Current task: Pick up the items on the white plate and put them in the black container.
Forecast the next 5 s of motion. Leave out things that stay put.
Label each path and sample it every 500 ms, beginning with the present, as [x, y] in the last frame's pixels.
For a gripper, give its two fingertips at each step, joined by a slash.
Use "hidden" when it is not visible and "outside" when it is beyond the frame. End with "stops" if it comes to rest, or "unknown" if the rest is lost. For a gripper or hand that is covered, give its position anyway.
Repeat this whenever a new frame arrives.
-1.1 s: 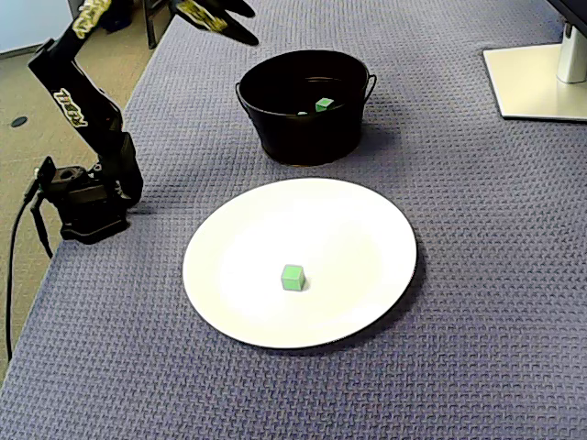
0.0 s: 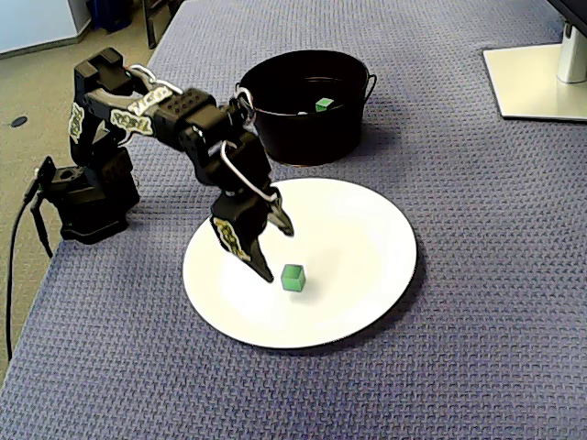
small green cube: [293, 278] [292, 281] [279, 253] [237, 43] [271, 21] [292, 74] [302, 110] stops
gripper: [276, 288]/[300, 261] [284, 313]/[302, 293] [286, 312]/[288, 310] [224, 42]/[226, 37] [280, 18]/[281, 15] [294, 94]/[298, 83] [258, 42]/[264, 17] [258, 142]/[264, 124] [214, 196]/[222, 176] [185, 206]/[192, 188] [185, 206]/[191, 189]

